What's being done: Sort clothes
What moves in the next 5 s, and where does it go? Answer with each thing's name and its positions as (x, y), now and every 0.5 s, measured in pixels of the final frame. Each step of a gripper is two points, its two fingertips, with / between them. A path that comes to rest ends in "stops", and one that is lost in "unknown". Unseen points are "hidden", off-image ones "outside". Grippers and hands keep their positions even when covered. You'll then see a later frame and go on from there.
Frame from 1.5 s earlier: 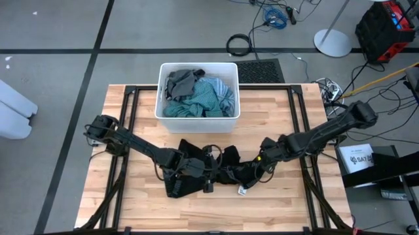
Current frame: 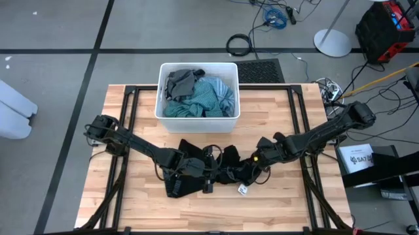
black underwear with white tag: (236, 168) (235, 168) (235, 169) (235, 170) (235, 175) (233, 177) (231, 177) (228, 179) (227, 180) (226, 180) (229, 177)
robot's left gripper: (225, 171)/(225, 171) (226, 172)/(226, 172) (226, 172)/(226, 173) (227, 172)/(227, 173) (227, 172)/(227, 173) (228, 171)/(228, 171) (229, 175)/(229, 175) (229, 175)/(229, 176) (230, 172)/(230, 175) (231, 167)/(231, 175) (221, 158)/(222, 167)
robot's right gripper: (263, 153)/(263, 153) (241, 150)/(241, 150) (235, 166)/(235, 166) (235, 169)/(235, 167) (232, 180)/(231, 174) (230, 180)/(230, 174) (226, 177)/(226, 172) (222, 179)/(221, 173) (222, 178)/(221, 174) stops

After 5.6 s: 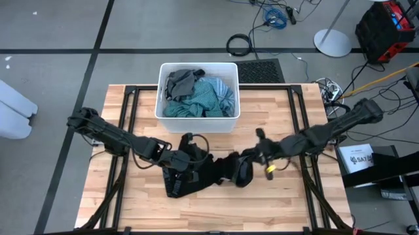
black underwear with white tag: (238, 169) (243, 141) (230, 102) (213, 78) (209, 79) (210, 83) (212, 84) stops
robot's left gripper: (207, 152)/(208, 160) (207, 151)/(208, 158) (208, 154)/(210, 162) (209, 155)/(210, 163) (209, 155)/(210, 163) (208, 156)/(209, 164) (208, 156)/(209, 164) (208, 156)/(209, 164) (209, 156)/(209, 164) (208, 156)/(208, 163) (198, 159)/(199, 166)
robot's right gripper: (240, 159)/(240, 159) (254, 133)/(254, 133) (242, 77)/(242, 77) (209, 52)/(209, 52) (211, 71)/(211, 71) (215, 85)/(215, 85) (219, 88)/(219, 86) (220, 83)/(222, 78) (226, 80)/(228, 74) (233, 118)/(233, 113) (236, 174)/(232, 168)

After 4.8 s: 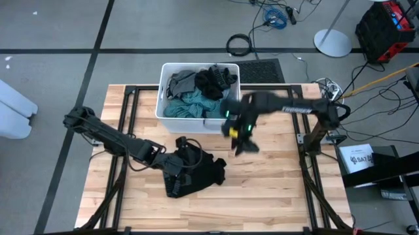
black boxer briefs: (191, 171) (191, 171) (191, 171) (191, 171) (192, 170) (194, 170) (202, 166) (202, 171) (205, 170) stops
robot's left gripper: (200, 157)/(201, 164) (185, 168)/(186, 175) (165, 161)/(168, 168) (170, 157)/(173, 162) (173, 159)/(176, 164) (178, 160)/(179, 161) (192, 159)/(193, 159) (190, 164)/(190, 165) (196, 162)/(196, 163) (199, 157)/(199, 157) (198, 157)/(198, 158)
robot's right gripper: (236, 153)/(233, 148) (236, 189)/(232, 183) (232, 194)/(229, 188) (234, 195)/(230, 190) (234, 195)/(230, 190) (233, 195)/(230, 189) (227, 196)/(223, 191) (226, 194)/(222, 188) (228, 186)/(224, 179) (230, 188)/(227, 182) (223, 186)/(220, 180)

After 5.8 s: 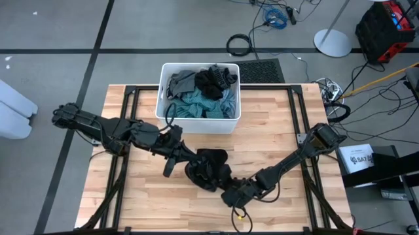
black boxer briefs: (206, 169) (207, 169) (206, 169) (206, 168) (206, 166) (206, 164) (210, 174) (213, 185) (214, 182) (208, 184) (206, 185)
robot's left gripper: (198, 158)/(198, 158) (198, 158)/(198, 158) (198, 158)/(198, 158) (198, 159)/(198, 160) (197, 159)/(197, 159) (194, 157)/(194, 157) (200, 159)/(200, 160) (208, 172)/(208, 173) stops
robot's right gripper: (215, 184)/(215, 184) (222, 188)/(219, 186) (221, 192)/(214, 184) (215, 185)/(209, 176) (213, 181)/(211, 178) (217, 170)/(217, 170) (221, 177)/(221, 177) (217, 171)/(217, 171) (214, 167)/(214, 161) (207, 175)/(206, 165) (204, 177)/(203, 167)

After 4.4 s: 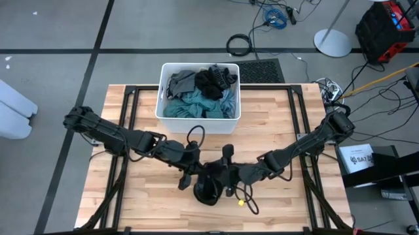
black boxer briefs: (209, 184) (206, 185) (205, 184) (201, 183) (199, 181) (202, 176) (211, 161) (217, 129) (202, 96) (186, 78) (188, 83)
robot's left gripper: (208, 172)/(208, 172) (208, 172)/(208, 172) (209, 172)/(209, 172) (212, 169)/(211, 170) (212, 166)/(210, 173) (198, 161)/(196, 171) (177, 149)/(176, 158) (173, 147)/(174, 155) (189, 153)/(188, 162) (193, 156)/(193, 165) (193, 157)/(192, 166)
robot's right gripper: (208, 173)/(207, 164) (205, 175)/(203, 165) (203, 176)/(201, 166) (202, 175)/(201, 168) (202, 169)/(201, 168) (203, 163)/(203, 163) (218, 148)/(218, 148) (233, 111)/(233, 111) (214, 68)/(214, 68) (193, 43)/(193, 42) (183, 73)/(183, 73)

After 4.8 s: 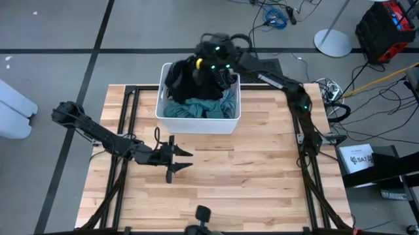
black underwear with white tag: (215, 82) (216, 83) (219, 84) (223, 85) stops
black boxer briefs: (187, 80) (190, 86) (192, 90) stops
white plastic laundry bin: (198, 98) (200, 98) (202, 99) (206, 100) (209, 101) stops
robot's left gripper: (193, 156)/(192, 165) (193, 157)/(192, 166) (193, 157)/(192, 166) (193, 157)/(192, 166) (193, 157)/(192, 166) (194, 154)/(194, 163) (191, 141)/(193, 150) (177, 128)/(178, 137) (160, 119)/(162, 128) (151, 109)/(153, 118) (154, 117)/(155, 126)
robot's right gripper: (184, 62)/(184, 62) (188, 85)/(188, 85) (204, 93)/(204, 93) (204, 93)/(205, 90) (204, 88)/(206, 79) (219, 78)/(221, 67) (252, 82)/(254, 70) (282, 91)/(283, 78) (301, 94)/(302, 81) (281, 107)/(282, 95) (270, 118)/(269, 108)

